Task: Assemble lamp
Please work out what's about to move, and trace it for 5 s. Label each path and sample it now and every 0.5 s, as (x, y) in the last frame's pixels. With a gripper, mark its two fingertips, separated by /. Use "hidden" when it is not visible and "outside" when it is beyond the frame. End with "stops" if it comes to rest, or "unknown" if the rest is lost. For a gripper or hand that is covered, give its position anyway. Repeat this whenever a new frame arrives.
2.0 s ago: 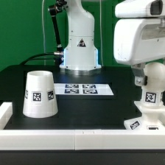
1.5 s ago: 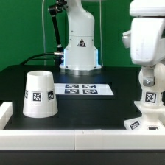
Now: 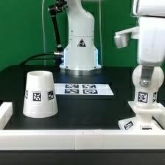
white round lamp bulb: (147, 85) (148, 85) (149, 85) (149, 84) (150, 84) (151, 84) (151, 84) (151, 84) (150, 84) (151, 84) (153, 84)
white lamp base: (144, 119) (144, 119) (145, 119) (146, 119) (148, 119) (150, 119) (149, 118) (148, 118) (148, 118) (149, 119) (150, 119)
gripper: (146, 85)/(145, 79) (138, 84)/(152, 80) (135, 83)/(159, 81) (134, 82)/(163, 82) (136, 81)/outside (141, 80)/outside (148, 80)/(164, 84) (147, 78)/outside (142, 77)/outside (139, 75)/outside (139, 74)/outside

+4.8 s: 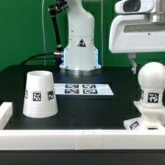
white conical lamp shade: (40, 95) (40, 95) (40, 95) (40, 95) (40, 95) (40, 95) (40, 95) (41, 95) (43, 94) (45, 90) (62, 82)
gripper: (139, 74)/outside (137, 75)/outside (112, 76)/(142, 75) (97, 75)/(127, 75) (56, 69)/(86, 69) (42, 70)/(72, 70) (41, 76)/(69, 76) (42, 82)/(69, 82) (53, 82)/(59, 82) (55, 82)/(57, 82) (76, 76)/(78, 76)

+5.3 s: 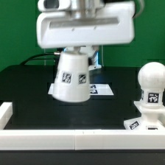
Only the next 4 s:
white conical lamp shade: (72, 77) (79, 68) (107, 48) (135, 38) (151, 48) (150, 59) (149, 72) (145, 80) (142, 88)
white lamp base: (150, 119) (150, 119) (150, 119) (150, 119) (149, 119) (147, 119) (146, 119) (142, 119) (139, 119)
gripper: (90, 60)/(92, 60) (96, 51)/(98, 51) (120, 35)/(122, 35) (158, 17)/(160, 17) outside outside outside outside (149, 59)/outside

